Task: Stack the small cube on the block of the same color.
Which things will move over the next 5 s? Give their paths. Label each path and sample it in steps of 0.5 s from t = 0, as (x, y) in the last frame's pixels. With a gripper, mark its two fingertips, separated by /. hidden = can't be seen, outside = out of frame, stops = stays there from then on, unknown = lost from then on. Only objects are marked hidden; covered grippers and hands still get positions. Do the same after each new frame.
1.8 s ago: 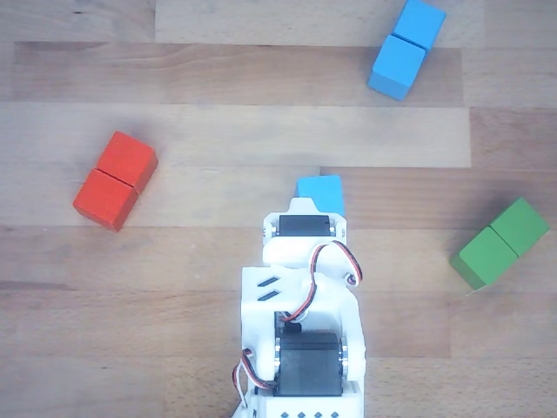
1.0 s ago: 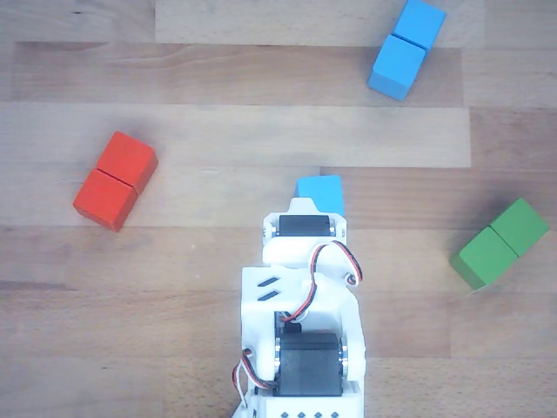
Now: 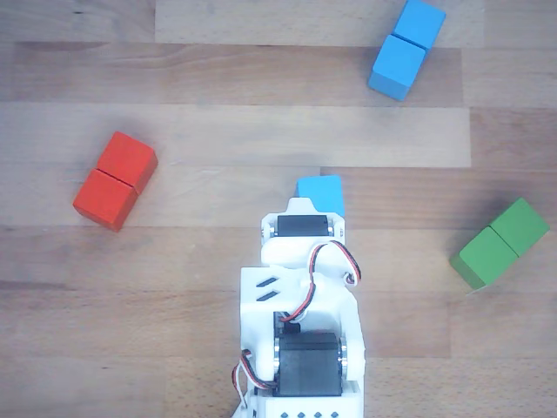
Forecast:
white robot gripper: (299, 212)/(299, 223) (298, 212)/(298, 223) (300, 197)/(300, 208) (301, 181)/(301, 193) (302, 193)/(302, 210) (314, 193)/(313, 227) (321, 173)/(318, 235) (323, 163)/(319, 235) (324, 161)/(320, 232) (323, 176)/(320, 224) (324, 178)/(321, 220)

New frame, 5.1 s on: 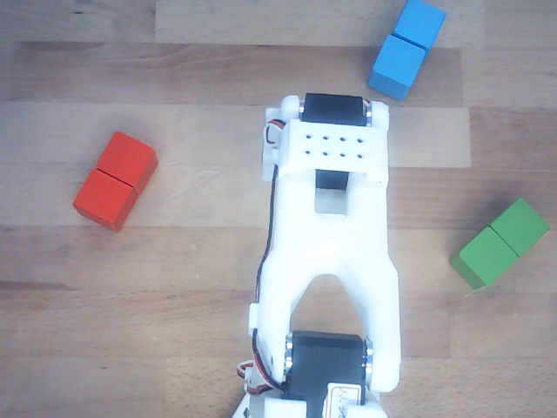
white robot gripper: (324, 178)/(321, 219) (349, 98)/(344, 140) (394, 40)/(384, 84) (402, 34)/(391, 77) (410, 27)/(399, 69) (415, 27)/(403, 70) (412, 27)/(401, 70) (409, 27)/(398, 70) (413, 7)/(398, 72) (415, 3)/(399, 72) (525, 56)/(492, 111)

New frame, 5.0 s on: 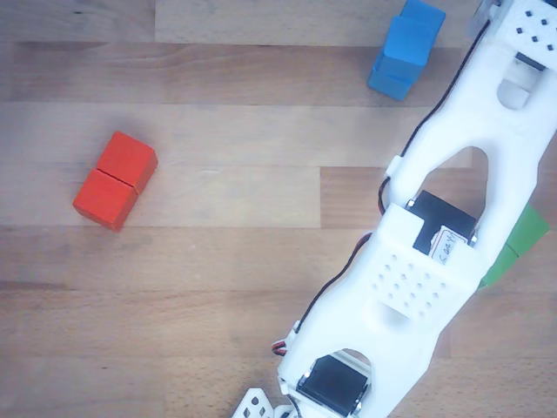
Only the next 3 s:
white robot gripper: (525, 56)/(492, 111) (433, 111)/(414, 150) (341, 166)/(336, 188) (298, 196)/(298, 210) (287, 210)/(288, 221) stops

